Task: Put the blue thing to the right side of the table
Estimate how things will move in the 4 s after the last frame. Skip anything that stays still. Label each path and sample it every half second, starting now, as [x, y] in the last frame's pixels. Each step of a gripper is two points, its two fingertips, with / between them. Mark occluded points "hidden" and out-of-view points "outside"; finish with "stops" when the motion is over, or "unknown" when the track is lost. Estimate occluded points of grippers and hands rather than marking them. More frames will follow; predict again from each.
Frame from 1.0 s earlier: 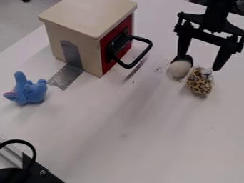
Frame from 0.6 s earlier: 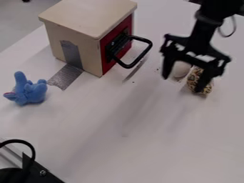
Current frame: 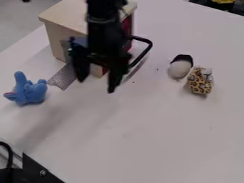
blue plush toy: [27, 91] [27, 91] [27, 91] [27, 91] [35, 86] [45, 80] [55, 73] [110, 80] [128, 105]
black robot gripper: [81, 81]/[111, 92] [21, 76]/[42, 86] [1, 76]/[19, 85] [4, 75]/[25, 84] [18, 71]/[35, 78] [34, 67]/[45, 72] [50, 63]/[56, 66] [107, 71]/[113, 74] [124, 89]/[133, 97]

